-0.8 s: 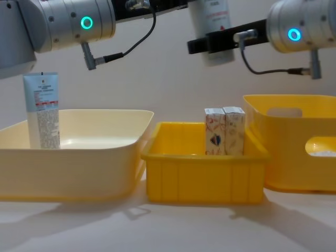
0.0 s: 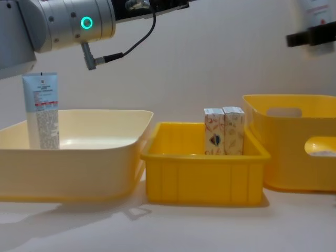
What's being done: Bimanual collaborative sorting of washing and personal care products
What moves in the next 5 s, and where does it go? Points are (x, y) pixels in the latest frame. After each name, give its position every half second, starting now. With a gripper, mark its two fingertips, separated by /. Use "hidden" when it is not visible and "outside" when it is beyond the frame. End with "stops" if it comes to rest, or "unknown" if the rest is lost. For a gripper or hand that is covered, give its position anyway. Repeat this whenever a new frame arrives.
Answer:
light blue and white cleanser tube: (314, 11) (322, 11) (301, 27) (289, 36) hidden hidden hidden hidden hidden hidden hidden
left gripper: outside outside outside outside outside outside outside outside (200, 47)/(163, 45) (179, 87)/(138, 78) (160, 112)/(116, 96)
right gripper: (288, 41)/(297, 40) (304, 40)/(312, 38) (291, 57)/(301, 52) (278, 75)/(296, 70) (270, 89)/(299, 85) (273, 82)/(302, 78) (283, 58)/(312, 53) (296, 26)/(327, 21) (302, 13)/(333, 6) (292, 31)/(325, 21) (282, 55)/(315, 43)

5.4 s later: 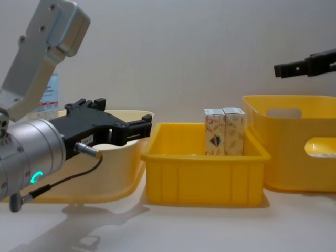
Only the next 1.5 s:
right gripper: (276, 71)/(312, 60) (274, 89)/(312, 76) (278, 102)/(320, 92) (284, 114)/(331, 106)

